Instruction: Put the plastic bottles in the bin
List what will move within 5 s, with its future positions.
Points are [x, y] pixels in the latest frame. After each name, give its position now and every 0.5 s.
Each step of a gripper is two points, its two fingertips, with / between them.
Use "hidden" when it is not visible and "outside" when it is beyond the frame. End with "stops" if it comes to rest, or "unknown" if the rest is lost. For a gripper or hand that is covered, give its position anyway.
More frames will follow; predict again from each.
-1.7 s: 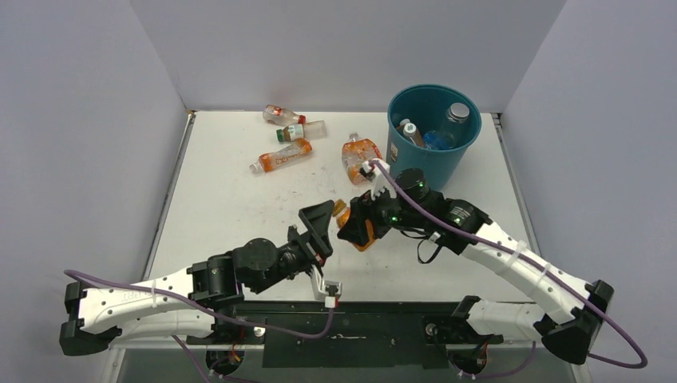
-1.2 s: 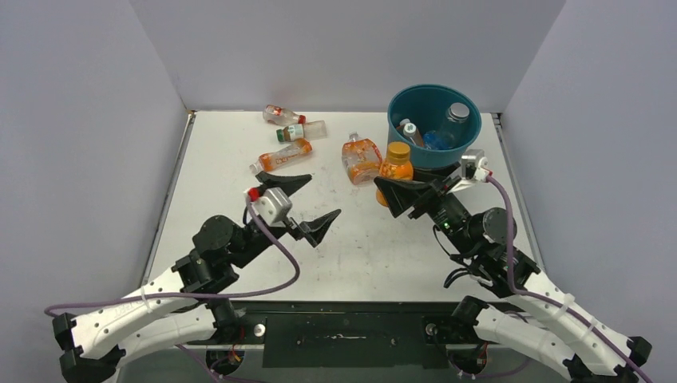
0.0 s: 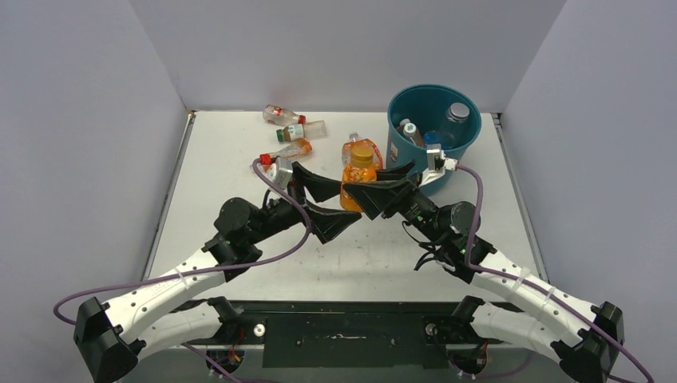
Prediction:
small orange juice bottle: [359, 180] [352, 185] [348, 189] [348, 193] [382, 162] [424, 118] stops
robot's left gripper: [349, 185]/[361, 213] [357, 193]/[363, 207] [351, 197]/[358, 214] [350, 201]/[357, 218] [334, 191]/[351, 218] [271, 179]/[304, 194] [268, 182]/[302, 197] [269, 182]/[303, 196] [271, 184]/[305, 191] [269, 186]/[284, 165] [282, 158]/[289, 134]
robot's right gripper: [345, 183]/[353, 172] [337, 191]/[344, 176] [347, 172]/[368, 155] [331, 172]/[353, 158] [353, 157]/[367, 151] [459, 71]/[474, 79] [436, 82]/[450, 87] [425, 67]/[455, 79] [389, 120]/[419, 112] [366, 213]/[389, 204] [358, 222]/[380, 211]

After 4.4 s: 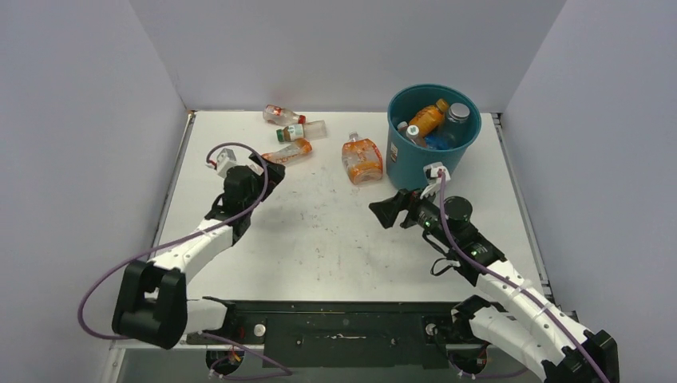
slim clear bottle with orange label: [282, 158] [282, 157] [282, 156] [295, 164] [317, 178] [340, 192] [345, 226] [345, 232] [343, 233] [343, 229] [342, 225]
robot's left gripper: [264, 185]/[282, 166] [279, 161]/[287, 137] [284, 166]/[289, 143] [286, 160]/[288, 153] [277, 162]/[279, 156] [330, 193]/[334, 199] [338, 231]/[340, 239] [337, 235]/[339, 249] [341, 233]/[342, 238] [339, 230]/[340, 232] [337, 227]/[338, 229]
robot's right gripper: [370, 205]/[394, 197] [357, 223]/[379, 212] [362, 221]/[384, 209] [362, 221]/[385, 210] [360, 213]/[384, 201] [348, 190]/[372, 175] [341, 209]/[359, 189] [339, 208]/[340, 204] [346, 204]/[347, 200] [353, 179]/[373, 153] [327, 199]/[351, 176]

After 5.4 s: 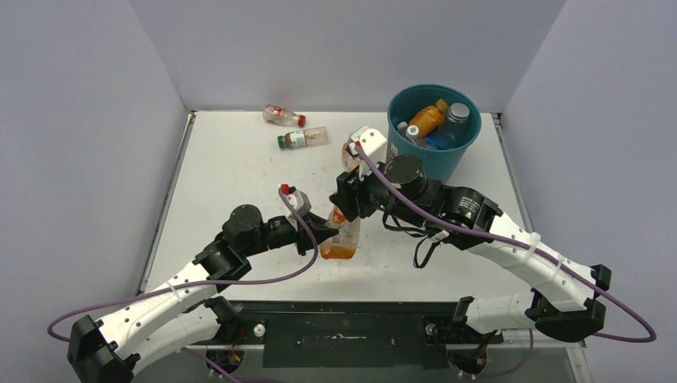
slim clear bottle with orange label: [342, 225] [342, 227] [366, 176] [433, 90] [432, 115] [422, 120] stops
robot's left gripper: [337, 227]/[338, 229] [337, 228]/[338, 230] [316, 201]/[335, 230] [298, 192]/[323, 217] [296, 191]/[323, 214] [298, 192]/[325, 214] [300, 193]/[326, 215] [298, 192]/[325, 213] [289, 192]/[320, 200] [289, 184]/[309, 168] [330, 158]/[348, 143]
robot's right gripper: [332, 196]/[346, 184] [335, 196]/[345, 188] [367, 144]/[381, 139] [458, 52]/[473, 54] [455, 85]/[467, 86] [428, 97]/[439, 95] [417, 106]/[440, 103] [418, 84]/[453, 83] [405, 154]/[427, 145] [389, 211]/[407, 207] [392, 218]/[412, 213]

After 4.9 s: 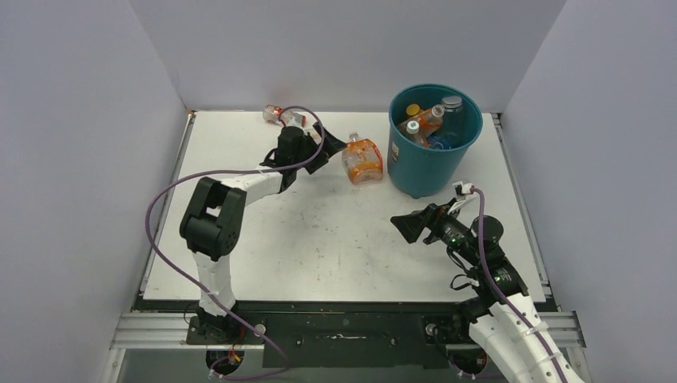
wide crushed bottle with orange label: [362, 160] [363, 160] [364, 161] [356, 179] [341, 221] [339, 247] [342, 241] [347, 234] [353, 222] [358, 218] [354, 224]
robot's left gripper: [328, 160]/[345, 145] [339, 158]/[355, 149] [341, 161]/[346, 158] [337, 170]/[338, 170] [324, 220]/[325, 220] [320, 232]/[321, 231] [319, 232]/[320, 232] [316, 226]/[332, 230] [327, 213]/[335, 233] [334, 207]/[338, 232] [331, 206]/[333, 236]
robot's right gripper: [392, 218]/[411, 212] [392, 218]/[412, 213] [392, 219]/[413, 214] [393, 219]/[413, 214] [378, 227]/[398, 224] [357, 237]/[380, 235] [344, 234]/[360, 232] [345, 230]/[352, 226] [354, 218]/[359, 209] [361, 212]/[364, 201] [360, 219]/[358, 208]

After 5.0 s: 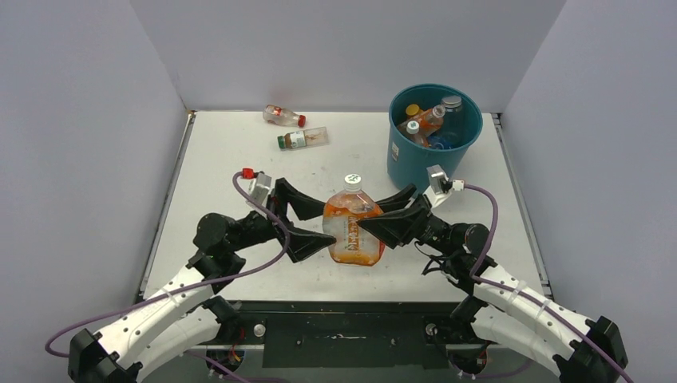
slim clear bottle with orange label: [422, 122] [422, 122] [422, 122] [422, 122] [422, 122] [422, 122] [422, 122] [422, 121] [419, 120] [411, 116] [404, 113]
wide crushed bottle with orange label: [353, 224] [349, 221] [343, 206] [337, 204] [339, 202] [362, 184] [452, 116] [477, 96] [452, 110] [444, 125] [442, 125]
robot's left gripper: [333, 207]/[335, 237] [341, 229]/[340, 238] [332, 208]/[335, 218] [327, 208]/[333, 218] [327, 210]/[332, 220] [306, 196]/[327, 223] [299, 194]/[322, 219] [301, 197]/[323, 222] [305, 198]/[326, 224] stops
robot's right gripper: [359, 219]/[358, 208] [355, 220]/[353, 205] [362, 178]/[381, 153] [329, 185]/[356, 166] [327, 179]/[341, 169] [356, 149]/[368, 142] [457, 97]/[474, 95] [484, 73]/[499, 71] [468, 91]/[480, 88] [456, 110]/[467, 106] [454, 128]/[465, 126]

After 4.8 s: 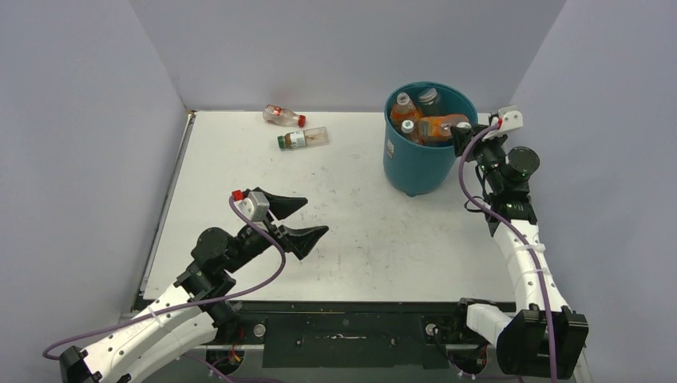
wide crushed bottle with orange label: [441, 128] [443, 119] [441, 119] [435, 117] stops
clear bottle with green cap: [303, 139] [303, 139] [303, 139] [303, 139] [303, 139] [303, 139] [303, 139] [303, 139] [303, 139] [302, 141] [298, 151]
robot's left gripper: [307, 199]/[327, 225] [308, 200]/[328, 226] [310, 200]/[330, 226] [312, 201]/[331, 226] [312, 201]/[332, 226] [278, 173]/[306, 170] [276, 170]/[289, 148] [276, 151]/[284, 126] [282, 152]/[285, 129] [283, 144]/[283, 135] [278, 154]/[278, 145]
robot's right gripper: [454, 127]/[465, 124] [459, 130]/[470, 128] [453, 110]/[465, 109] [438, 134]/[449, 132] [421, 157]/[453, 157] [430, 160]/[456, 160] [395, 220]/[411, 222] [375, 239]/[391, 237] stops

